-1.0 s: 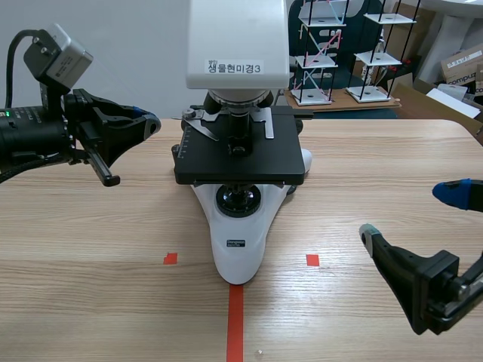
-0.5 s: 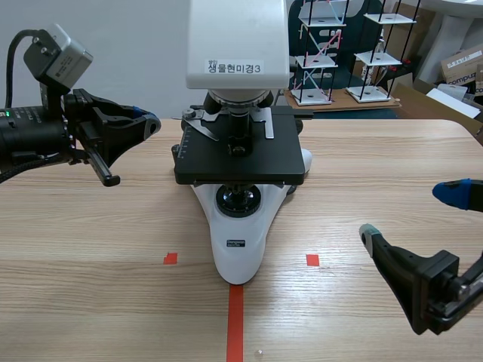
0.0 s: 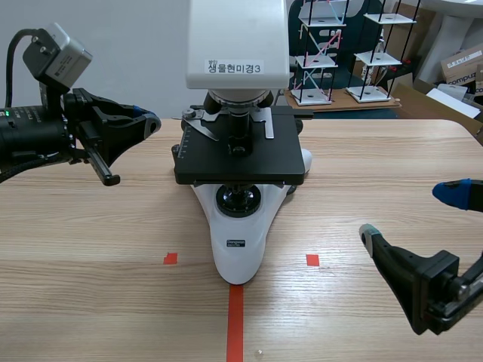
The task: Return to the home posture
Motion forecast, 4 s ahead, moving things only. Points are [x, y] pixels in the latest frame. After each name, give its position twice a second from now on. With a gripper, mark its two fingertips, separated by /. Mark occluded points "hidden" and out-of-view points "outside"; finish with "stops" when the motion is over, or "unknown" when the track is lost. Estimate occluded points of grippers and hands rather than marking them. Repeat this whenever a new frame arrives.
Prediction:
robot's left gripper: [154, 123]/[154, 123] [132, 150]/[132, 150] [64, 184]/[91, 213] [59, 190]/[106, 246] [62, 192]/[113, 247] stops

